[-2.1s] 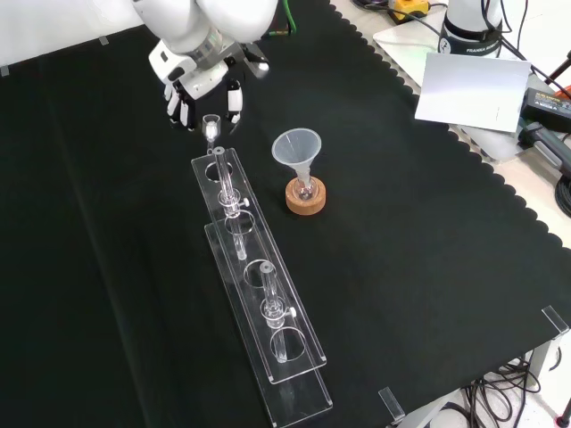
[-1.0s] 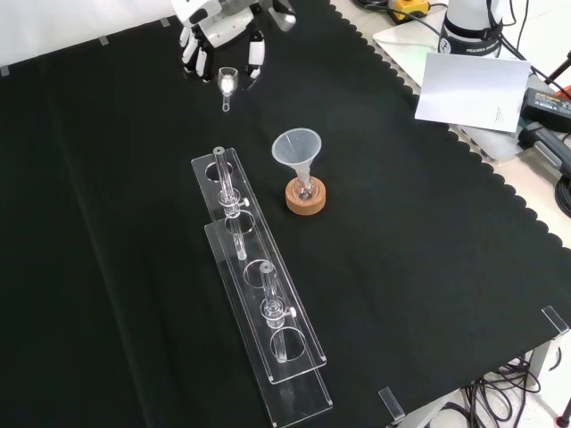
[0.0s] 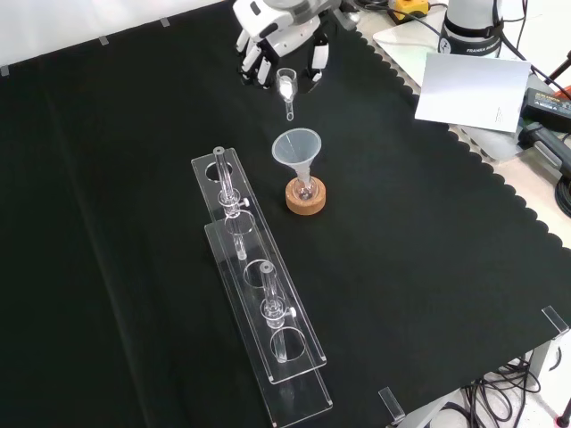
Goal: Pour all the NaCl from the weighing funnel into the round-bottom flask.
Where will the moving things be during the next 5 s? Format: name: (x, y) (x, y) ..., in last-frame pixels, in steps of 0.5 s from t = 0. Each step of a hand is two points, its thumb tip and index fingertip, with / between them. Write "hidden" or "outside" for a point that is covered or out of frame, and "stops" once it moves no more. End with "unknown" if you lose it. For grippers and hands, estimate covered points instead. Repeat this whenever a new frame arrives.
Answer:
glass weighing funnel: (287, 89) (294, 93) (294, 96) (294, 100) (291, 99) (291, 101) (290, 102) (289, 103) (288, 103) stops
five-fingered robot hand: (309, 87)/(269, 86) (315, 91)/(275, 90) (315, 95)/(276, 95) (316, 97)/(276, 99) (311, 96)/(273, 98) (311, 97)/(273, 100) (310, 97)/(272, 101) (308, 97)/(271, 102) stops

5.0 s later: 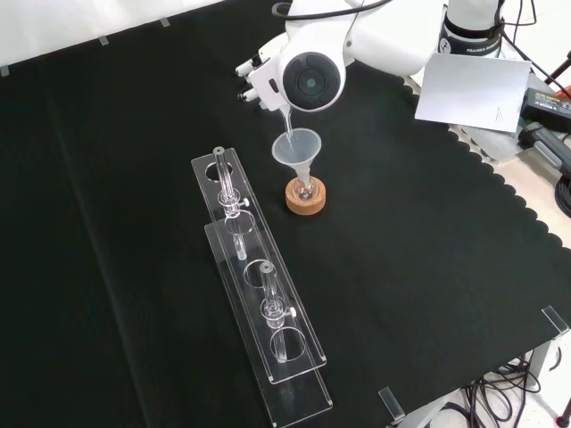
glass weighing funnel: (285, 105) (285, 106) (288, 108) (291, 111) (291, 113) (291, 117) (293, 121) (294, 124) (292, 120) (287, 113) (285, 107)
five-fingered robot hand: (304, 97)/(268, 103) (304, 97)/(269, 104) (307, 98)/(270, 106) (309, 100)/(272, 108) (309, 102)/(272, 110) (309, 103)/(272, 111) (310, 107)/(274, 114) (311, 109)/(275, 116) (309, 105)/(273, 113) (305, 100)/(269, 109) (304, 96)/(267, 104)

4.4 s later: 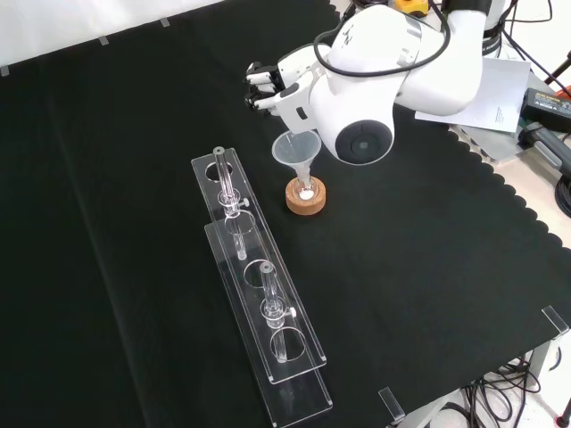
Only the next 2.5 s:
glass weighing funnel: (287, 114) (285, 108) (283, 102) (280, 98) (276, 94) (274, 92)
five-fingered robot hand: (305, 101)/(269, 110) (304, 97)/(268, 105) (303, 93)/(266, 101) (300, 92)/(262, 97) (297, 92)/(258, 92) (295, 92)/(255, 90)

